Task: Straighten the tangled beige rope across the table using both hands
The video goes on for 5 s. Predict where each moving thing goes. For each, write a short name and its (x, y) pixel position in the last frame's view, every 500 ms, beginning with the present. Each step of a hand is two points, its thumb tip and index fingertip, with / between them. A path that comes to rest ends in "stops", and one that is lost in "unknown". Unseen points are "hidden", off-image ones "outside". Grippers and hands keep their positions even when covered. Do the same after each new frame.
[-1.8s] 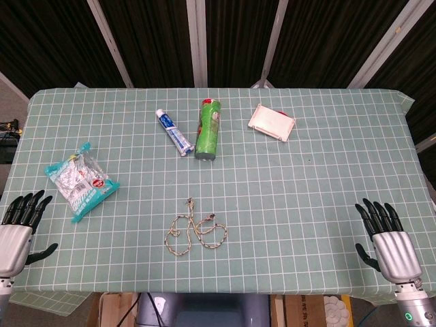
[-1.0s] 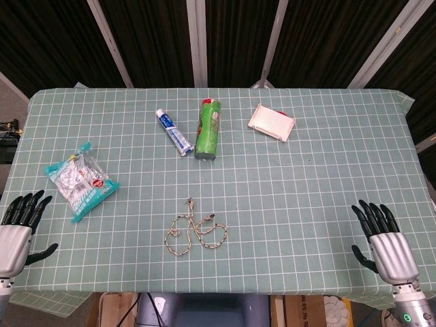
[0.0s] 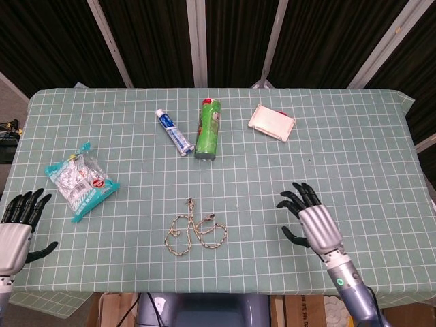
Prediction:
right robot hand: (283, 227)/(277, 207) (253, 227)/(247, 210) (230, 226)/(225, 212) (220, 229)/(216, 216) (210, 232)/(207, 222) (203, 229)/(200, 220) (202, 228)/(201, 221) stops

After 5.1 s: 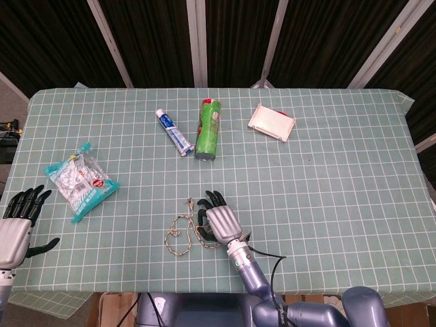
beige rope: (193, 230) (195, 230) (198, 229) (203, 226) (206, 224) (208, 222) (208, 222) (208, 221) (208, 221) (210, 215) (213, 190)
left robot hand: (59, 238)/(52, 190) (87, 227)/(88, 190) (125, 214)/(132, 190) (167, 206)/(173, 195) (185, 209)/(191, 200) (193, 210)/(197, 203) (192, 209)/(196, 204) (191, 209)/(194, 205) (190, 207)/(193, 204) (177, 197)/(180, 192) (136, 183)/(138, 178)
right robot hand: (200, 228)/(201, 225) (210, 220)/(212, 217) (224, 211)/(226, 208) (240, 204)/(242, 200) (247, 200)/(249, 197) (251, 198)/(253, 195) (253, 197)/(255, 194) (254, 197)/(256, 194) (255, 196)/(257, 193) (262, 193)/(263, 190) (297, 183)/(299, 181)

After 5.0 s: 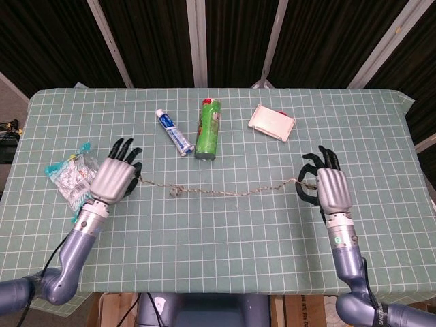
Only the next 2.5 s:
beige rope: (213, 190) (219, 194) (222, 193) (227, 196) (232, 200) (237, 203)
left robot hand: (136, 183)/(138, 178) (95, 187)/(96, 183) (80, 191)/(80, 187) (88, 196)/(88, 192) (95, 200)/(95, 197) (107, 204)/(107, 200)
right robot hand: (297, 183)/(299, 181) (334, 185)/(336, 183) (354, 188)/(356, 186) (354, 193)/(357, 191) (354, 197)/(357, 195) (355, 200)/(358, 198)

